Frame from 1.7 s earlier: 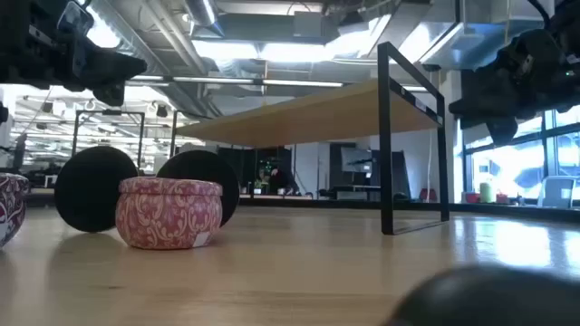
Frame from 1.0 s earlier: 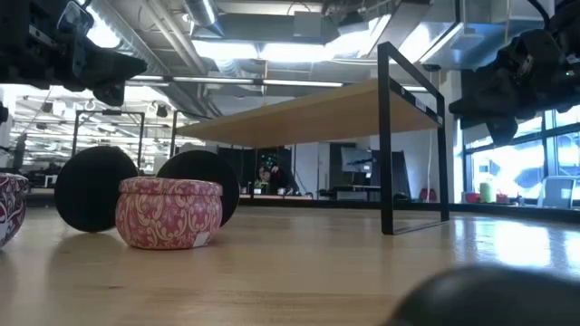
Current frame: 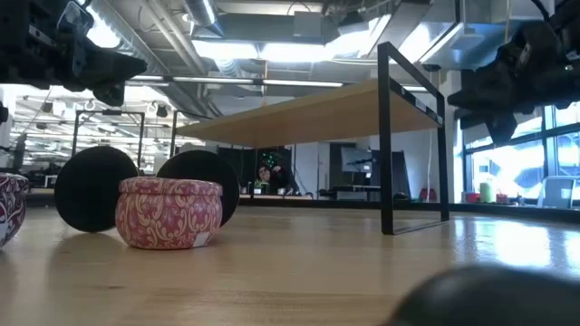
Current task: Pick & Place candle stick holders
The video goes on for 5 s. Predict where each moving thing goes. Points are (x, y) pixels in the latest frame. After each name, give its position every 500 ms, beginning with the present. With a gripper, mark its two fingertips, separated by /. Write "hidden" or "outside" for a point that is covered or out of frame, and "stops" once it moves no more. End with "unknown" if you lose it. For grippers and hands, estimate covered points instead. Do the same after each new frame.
wooden shelf with black metal frame: (310, 136) (310, 136) (310, 136) (310, 136) (310, 136) (310, 136) (310, 136) (310, 136) (306, 137) (300, 140) (282, 143)
robot's left gripper: (145, 68)/(144, 67) (145, 68)/(144, 67) (144, 68)/(144, 67) (145, 66)/(144, 66) (146, 9)/(145, 8) outside outside outside outside outside outside
robot's right gripper: (448, 99)/(448, 99) (449, 50)/(449, 50) outside outside outside outside outside outside (344, 49)/(344, 49) (386, 100)/(386, 100) (363, 114)/(363, 114)

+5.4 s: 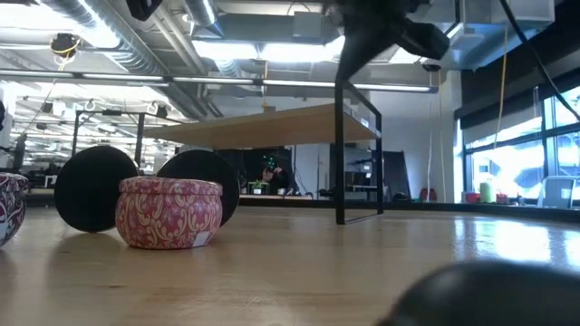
wooden shelf with black metal frame: (260, 146) (261, 148) (273, 151) (277, 152) (280, 152) (284, 153) (288, 155) stops
robot's left gripper: outside outside outside outside outside outside outside outside (144, 68)/(144, 67) (153, 115)/(153, 115) (179, 139)/(179, 139)
robot's right gripper: (338, 79)/(338, 79) (333, 110)/(333, 110) (379, 119)/(379, 119) (380, 126)/(380, 126) (354, 90)/(354, 90) (338, 129)/(338, 129) (348, 136)/(348, 136) (348, 132)/(348, 132) (308, 14)/(308, 14) outside outside

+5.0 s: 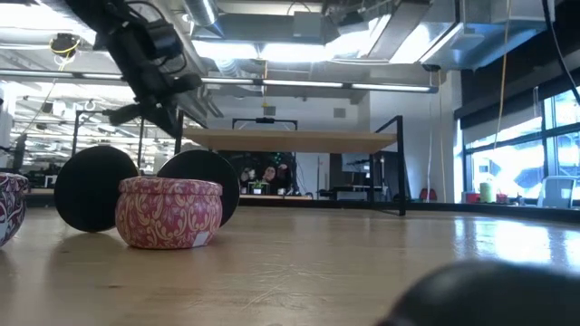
wooden shelf with black metal frame: (290, 156) (299, 156) stops
robot's left gripper: (181, 139)/(182, 139) (200, 140)/(200, 140) (182, 120)/(182, 120) (178, 39)/(178, 39) outside outside outside (227, 38)/(227, 38) (194, 64)/(194, 64) outside outside

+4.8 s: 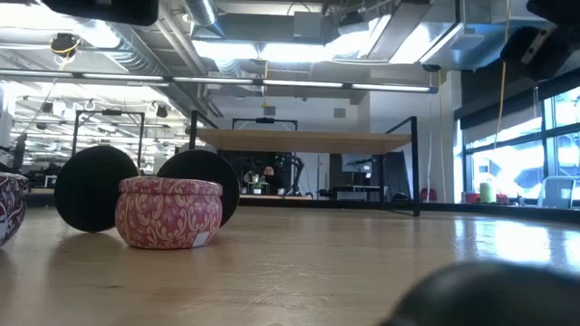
black candlestick holder: (489, 301) (489, 301) (489, 301) (489, 301) (489, 301) (489, 301) (489, 301) hidden hidden hidden (314, 4)
robot's right gripper: outside outside (485, 4)/(484, 10) (486, 5)/(484, 11) (486, 6)/(484, 12) (486, 9)/(485, 15) (486, 16)/(484, 22) (485, 16)/(484, 21) (485, 16)/(484, 21) (485, 15)/(484, 21) (476, 4)/(474, 10)

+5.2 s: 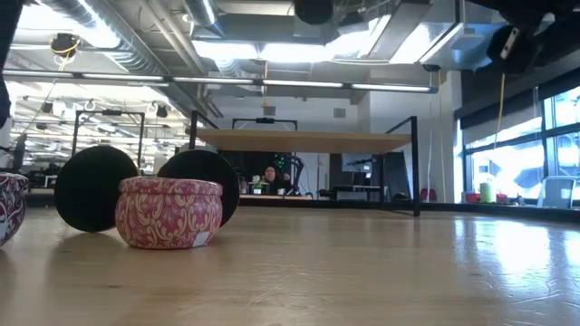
black candlestick holder: (314, 4) (337, 33) (329, 47) (296, 52) (280, 65) (291, 76) (304, 72) (308, 80) (308, 84) (307, 89) (308, 93)
robot's left gripper: outside (349, 35)/(349, 34) (341, 53)/(342, 53) (305, 54)/(305, 53) (287, 70)/(288, 69) (304, 77)/(304, 76) (322, 81)/(322, 81) (320, 84)/(320, 84) (319, 90)/(319, 89) (318, 95)/(318, 95) (321, 99)/(321, 99)
robot's right gripper: outside outside outside outside (317, 10)/(317, 12) (314, 39)/(314, 39) (317, 44)/(317, 44) (320, 42)/(320, 42) stops

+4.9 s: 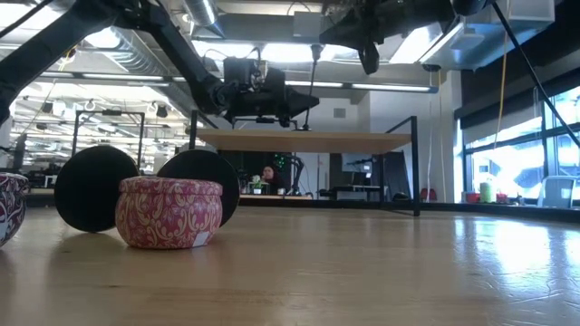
robot's left gripper: (321, 100)/(321, 99) (319, 102)/(319, 102) (319, 104)/(319, 102) (314, 108)/(315, 103) (309, 107)/(311, 100) (299, 106)/(300, 99) (284, 75)/(283, 64) (284, 24)/(281, 7) (272, 12)/outside outside outside
robot's right gripper: (320, 40)/(320, 40) (320, 39)/(320, 39) (320, 39)/(320, 39) (320, 40)/(320, 40) (319, 37)/(319, 37) (318, 37)/(318, 37) (316, 27)/(316, 27) (321, 10)/(321, 10) outside outside outside

